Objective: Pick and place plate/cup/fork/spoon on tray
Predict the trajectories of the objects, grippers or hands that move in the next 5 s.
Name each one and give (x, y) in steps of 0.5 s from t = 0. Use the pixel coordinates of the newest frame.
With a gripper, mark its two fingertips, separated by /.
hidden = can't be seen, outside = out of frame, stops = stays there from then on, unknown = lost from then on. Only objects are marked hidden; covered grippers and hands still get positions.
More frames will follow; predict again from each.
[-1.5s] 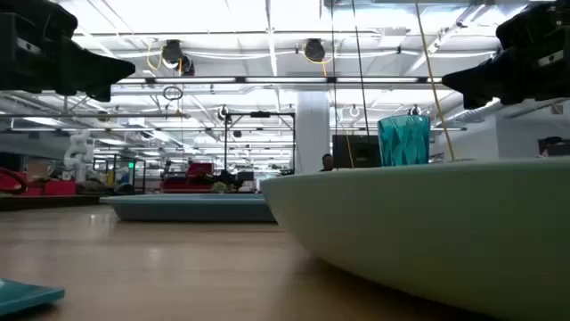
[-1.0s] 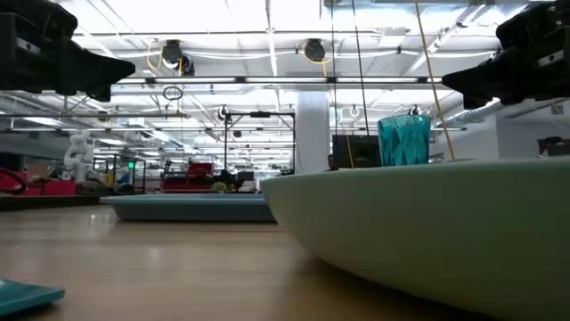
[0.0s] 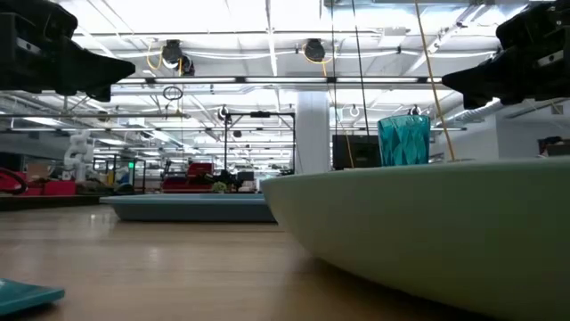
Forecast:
robot's left gripper: (133, 69)/(132, 68) (133, 69)/(132, 68) (133, 69)/(132, 68) (130, 32)/(128, 30) outside outside outside outside (227, 7)/(226, 6) stops
robot's right gripper: (450, 85)/(450, 85) (450, 85)/(450, 85) (450, 85)/(450, 85) (450, 84)/(450, 84) (449, 73)/(449, 73) (450, 62)/(450, 62) (453, 34)/(453, 34) outside (383, 20)/(383, 20) (390, 64)/(389, 66) (400, 96)/(395, 97)

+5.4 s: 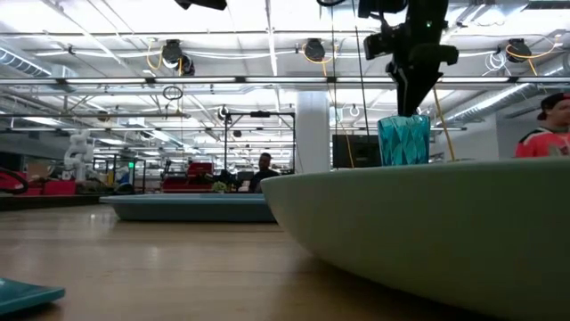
teal faceted cup: (405, 162) (394, 141) (383, 120) (355, 109) (323, 100) (313, 107) (319, 122) (336, 115) (325, 106) (281, 80) (253, 111)
robot's left gripper: (225, 7)/(224, 6) (232, 0)/outside outside outside (343, 12)/(330, 27) (329, 45)/(316, 58) (321, 68)/(312, 75) (316, 74)/(315, 75) (310, 75)/(310, 75) (273, 40)/(273, 40) (242, 73)/(242, 73)
robot's right gripper: (407, 110)/(403, 109) (406, 113)/(405, 113) (403, 81)/(403, 81) (391, 58)/(391, 58) (369, 71)/(369, 71) (367, 76)/(367, 76) (365, 77)/(364, 77) (354, 60)/(349, 56) (343, 6)/outside outside outside

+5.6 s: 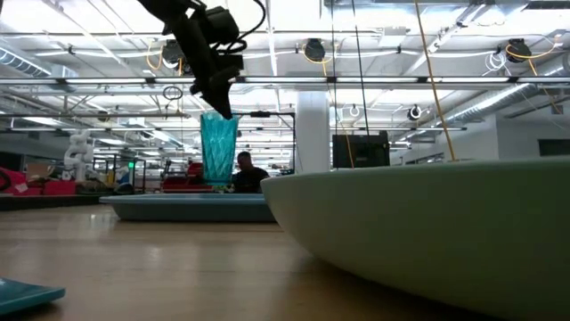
teal faceted cup: (219, 147) (218, 153) (218, 152) (223, 163) (221, 166) stops
robot's left gripper: (230, 118)/(230, 118) (230, 122)/(230, 122) (231, 121)/(231, 121) (234, 129)/(235, 129) (227, 132)/(228, 132) (224, 123)/(227, 124) (236, 57)/(238, 54) outside outside outside outside

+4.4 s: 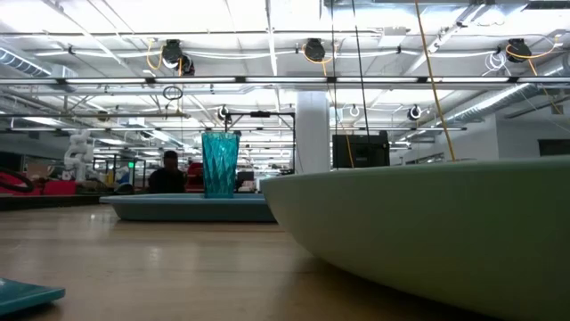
pale green plate: (472, 232) (468, 232) (469, 233) (446, 156) (423, 80) (392, 9) (287, 32) (275, 109) (270, 138) (260, 157) (258, 174)
robot's right gripper: outside outside outside outside outside outside outside (284, 80)/(284, 80) (274, 113)/(274, 113) (261, 139)/(261, 139) (258, 162)/(258, 162)

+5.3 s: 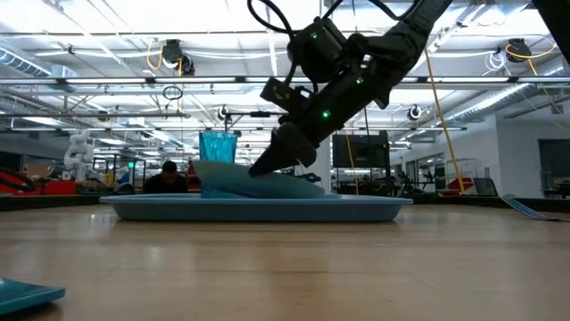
pale green plate: (258, 183) (260, 194) stops
metal fork: (545, 216) (545, 216) (545, 216) (545, 216) (545, 216) (543, 216) (542, 217) (538, 218) (533, 218) (512, 196) (447, 147)
robot's right gripper: (260, 166)/(260, 166) (265, 171)/(266, 170) (323, 100)/(324, 105) (492, 92)/(492, 96) outside outside outside (568, 204)/(568, 201) (565, 217)/(563, 215) (556, 207)/(556, 207) (437, 134)/(437, 134)

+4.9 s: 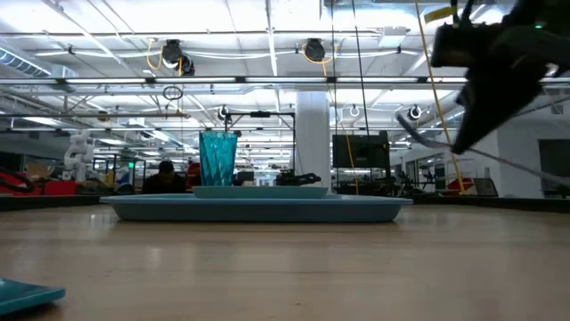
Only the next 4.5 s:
metal fork: (472, 152) (349, 128) (281, 158) (271, 177) (267, 183) (266, 187) (266, 191) (265, 195) hidden hidden
robot's right gripper: (465, 142)/(465, 142) (353, 123)/(353, 123) (289, 149)/(289, 149) (278, 176)/(278, 176) (274, 178)/(274, 177) (274, 195)/(274, 194) (272, 193)/(272, 192) (270, 176)/(269, 175) (275, 197)/(275, 196) (282, 201)/(282, 201)

